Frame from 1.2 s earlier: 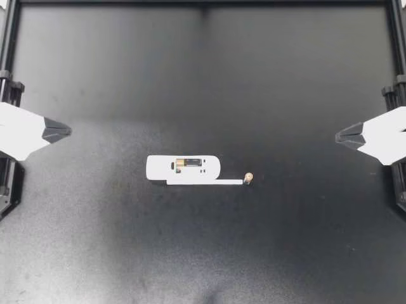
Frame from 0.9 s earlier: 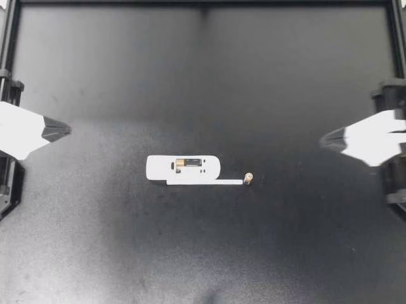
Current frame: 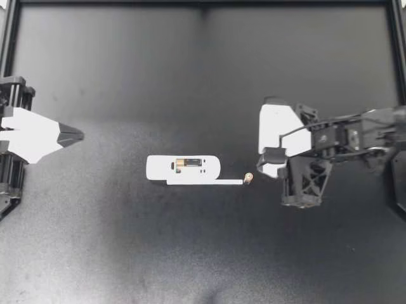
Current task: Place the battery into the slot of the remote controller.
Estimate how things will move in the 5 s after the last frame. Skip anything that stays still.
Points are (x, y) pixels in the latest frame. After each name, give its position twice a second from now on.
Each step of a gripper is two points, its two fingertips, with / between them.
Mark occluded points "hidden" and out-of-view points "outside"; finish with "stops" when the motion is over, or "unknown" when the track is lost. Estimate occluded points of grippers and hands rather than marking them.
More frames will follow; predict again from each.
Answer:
black and copper battery: (248, 179) (248, 179) (248, 179) (247, 178) (247, 178) (227, 170) (207, 163) (199, 163) (196, 166) (195, 169) (193, 169)
left gripper: (84, 134)/(83, 137) (84, 135)/(84, 139) (84, 136)/(84, 140) (85, 136)/(85, 140) (86, 137)/(85, 141) (119, 148)/(118, 152) (152, 160)/(152, 164) (160, 164)/(160, 167) stops
right gripper: (258, 165)/(258, 168) (246, 170)/(247, 182) (245, 171)/(245, 185) (245, 173)/(245, 184) (244, 175)/(244, 182) (228, 166)/(228, 174) (211, 157)/(211, 166) (203, 157)/(203, 166) (200, 161)/(199, 170) (199, 164)/(198, 173) (197, 161)/(197, 173)

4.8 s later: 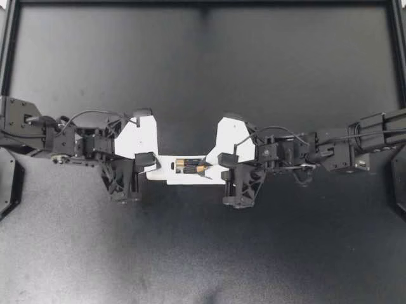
left gripper: (160, 165)/(160, 168) (160, 164)/(160, 168) (160, 164)/(160, 168) (160, 164)/(160, 168) (160, 164)/(160, 168) (160, 164)/(160, 168) (159, 164)/(159, 168) (179, 159)/(178, 163) (191, 165)/(191, 169) (193, 161)/(193, 164) (193, 152)/(193, 156)
right gripper: (199, 164)/(198, 173) (195, 157)/(195, 174) (196, 153)/(197, 173) (213, 158)/(213, 162) (206, 167)/(207, 170) (203, 168)/(204, 172) (200, 168)/(201, 172) (214, 158)/(214, 162) (225, 153)/(226, 157) (226, 144)/(227, 147) (226, 133)/(226, 137)

